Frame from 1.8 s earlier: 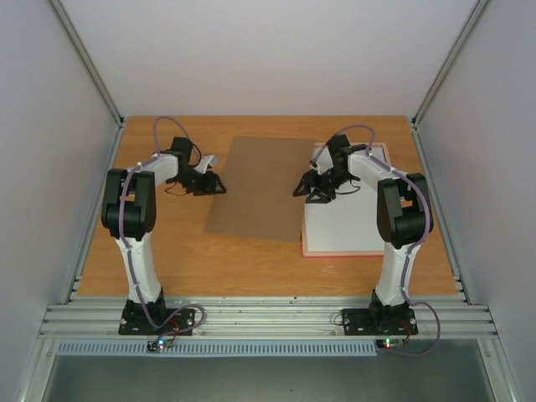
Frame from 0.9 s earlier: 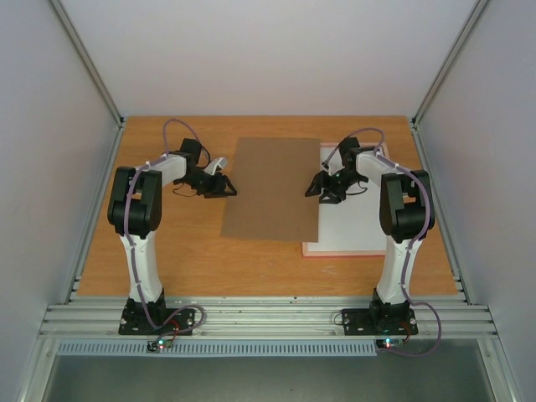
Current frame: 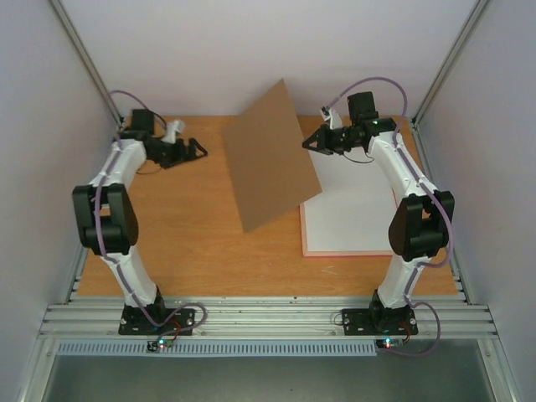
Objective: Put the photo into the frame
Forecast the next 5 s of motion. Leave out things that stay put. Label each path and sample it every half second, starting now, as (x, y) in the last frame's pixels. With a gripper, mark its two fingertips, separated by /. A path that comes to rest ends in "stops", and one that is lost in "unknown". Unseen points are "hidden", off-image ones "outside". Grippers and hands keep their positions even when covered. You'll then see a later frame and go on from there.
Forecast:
brown backing board: (268, 158) (233, 150) (220, 156) (211, 164) (211, 164) (217, 158) (225, 151) (226, 148) (226, 148) (225, 149) (222, 140)
pink picture frame with white photo: (349, 198) (349, 198) (349, 198) (349, 198) (349, 198) (349, 198) (349, 198) (349, 198) (349, 198) (344, 196) (317, 202)
robot's left gripper: (190, 160)/(209, 154) (176, 135)/(196, 122) (169, 117)/(184, 97) (169, 145)/(178, 131) (169, 152)/(169, 152) (180, 141)/(180, 141) (185, 131)/(185, 131) (184, 128)/(184, 128) (185, 130)/(185, 130) (185, 131)/(185, 131) (181, 119)/(181, 119)
robot's right gripper: (303, 145)/(303, 145) (263, 131)/(263, 131) (227, 131)/(227, 131) (201, 159)/(201, 159) (200, 192)/(199, 165) (294, 158)/(308, 139) (387, 171)/(405, 172) (392, 187)/(403, 189) (394, 191)/(402, 191) (391, 196)/(394, 197) (359, 201)/(362, 201)

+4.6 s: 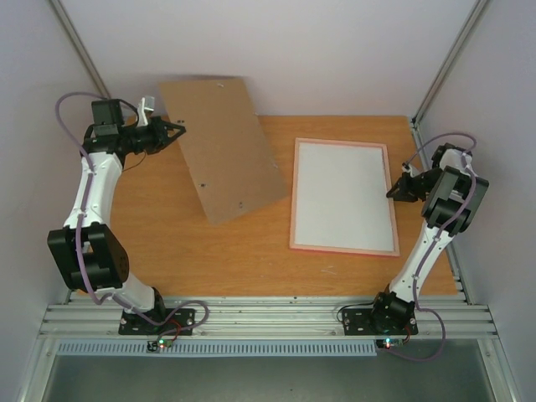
brown backing board: (224, 149) (221, 138) (233, 138) (254, 151) (274, 161) (276, 176) (279, 190) (291, 193) (291, 196) (287, 194) (285, 192)
pink picture frame with white photo: (343, 195) (311, 204) (290, 202) (283, 201) (283, 201) (283, 201) (283, 201) (283, 201) (283, 201) (281, 199) (279, 199)
robot's left gripper: (184, 130)/(184, 130) (181, 118)/(181, 118) (187, 122)/(187, 122) (208, 132)/(208, 132) (226, 135)/(226, 135) (232, 148)/(229, 136) (198, 158)/(209, 145) (190, 171)/(207, 161) (191, 177)/(207, 169) (206, 194)/(216, 190) (220, 204)/(226, 202)
robot's right gripper: (388, 197)/(391, 198) (354, 201)/(357, 201) (334, 204)/(338, 205) (330, 151)/(338, 149) (315, 156)/(316, 156) (313, 171)/(313, 171) (312, 185)/(312, 186) (324, 186)/(324, 186) (322, 193)/(322, 193) (318, 191)/(318, 191) (316, 188)/(316, 188)

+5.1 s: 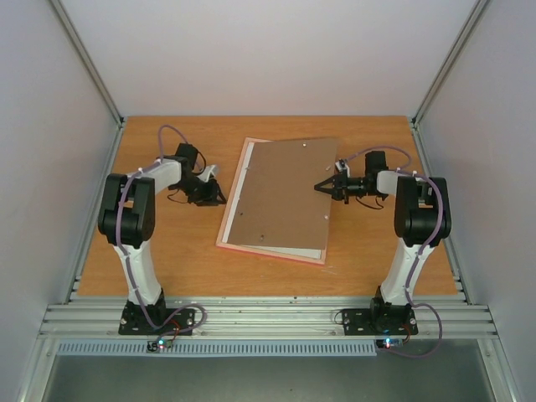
robot's left gripper: (221, 204)/(227, 202) (225, 204)/(229, 204) (226, 204)/(230, 204) (227, 205)/(231, 204) (227, 204)/(231, 203) (226, 204)/(231, 203) (222, 207)/(228, 207) (221, 184)/(233, 186) (224, 197)/(233, 199) (218, 201)/(233, 207) (226, 201)/(245, 216)
robot's right gripper: (315, 188)/(315, 188) (310, 191)/(310, 191) (311, 194)/(312, 195) (307, 197)/(315, 199) (314, 198)/(329, 197) (319, 207)/(323, 205) (311, 218)/(314, 217) (289, 204)/(292, 202) (280, 215)/(282, 213) stops

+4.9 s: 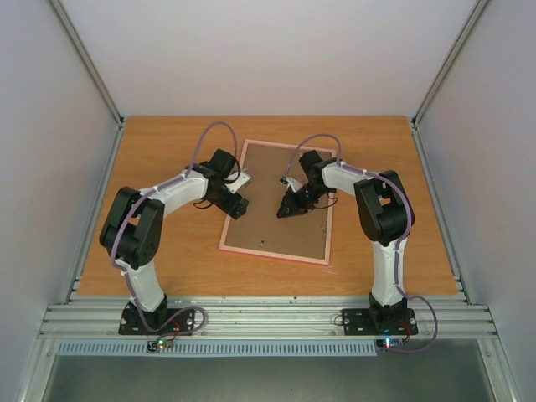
robot's left gripper: (227, 200)/(246, 214) (224, 201)/(239, 215) (227, 202)/(236, 216) (232, 207)/(237, 221) (247, 239)/(249, 260) (255, 240)/(255, 259) (264, 245)/(262, 261) (267, 250)/(263, 264) (267, 250)/(262, 264) (262, 253)/(258, 269) (268, 252)/(263, 265)
robot's right gripper: (279, 218)/(281, 216) (280, 218)/(282, 217) (280, 219)/(282, 218) (280, 219)/(281, 217) (287, 226)/(289, 225) (296, 234)/(297, 233) stops

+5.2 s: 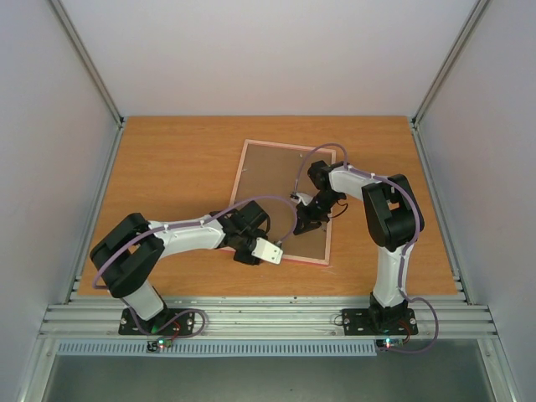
brown backing board: (281, 199) (281, 200) (281, 201) (281, 201) (282, 201) (282, 202) (281, 206) (280, 206) (280, 207) (280, 207) (276, 213)
pink picture frame with white photo: (281, 200) (281, 201) (281, 202) (281, 202) (282, 202) (282, 203) (281, 207) (280, 207) (280, 208) (280, 208) (276, 213)
robot's left gripper: (267, 252)/(263, 264) (267, 255)/(263, 262) (267, 252)/(260, 265) (269, 252)/(262, 264) (267, 255)/(263, 262) (266, 257)/(263, 262) (260, 260)/(256, 270) (260, 261)/(257, 269) (258, 261)/(256, 268) (258, 261)/(256, 266) (252, 268)/(250, 274)
robot's right gripper: (297, 234)/(297, 233) (297, 234)/(297, 234) (297, 235)/(297, 234) (297, 235)/(297, 234) (297, 235)/(297, 234) (295, 235)/(296, 234) (311, 226)/(314, 222) (312, 242)/(313, 236) (317, 239)/(317, 236) (318, 239)/(317, 237) (313, 232)/(312, 224)

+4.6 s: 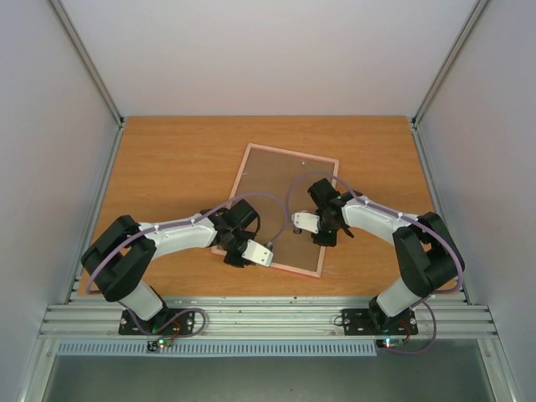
brown backing board: (280, 207) (274, 215) (272, 218) (272, 218) (272, 218) (272, 218) (272, 218) (272, 218) (275, 215) (277, 211) (277, 208)
pink picture frame with white photo: (280, 208) (274, 215) (272, 219) (272, 219) (272, 219) (272, 219) (272, 219) (272, 219) (275, 216) (277, 211) (277, 209)
robot's left gripper: (257, 261)/(255, 266) (249, 273)/(246, 282) (247, 264)/(244, 278) (247, 260)/(245, 273) (247, 261)/(245, 273) (247, 261)/(245, 273) (246, 263)/(244, 272) (246, 263)/(244, 272) (248, 261)/(246, 269) (251, 257)/(250, 265) (248, 261)/(246, 268)
robot's right gripper: (317, 238)/(317, 237) (311, 216)/(311, 207) (312, 197)/(314, 191) (318, 209)/(319, 205) (314, 204)/(315, 199) (315, 202)/(316, 201) (318, 203)/(318, 203) (321, 203)/(321, 202) (326, 203)/(326, 201) (327, 197)/(326, 195) (327, 195)/(324, 190)

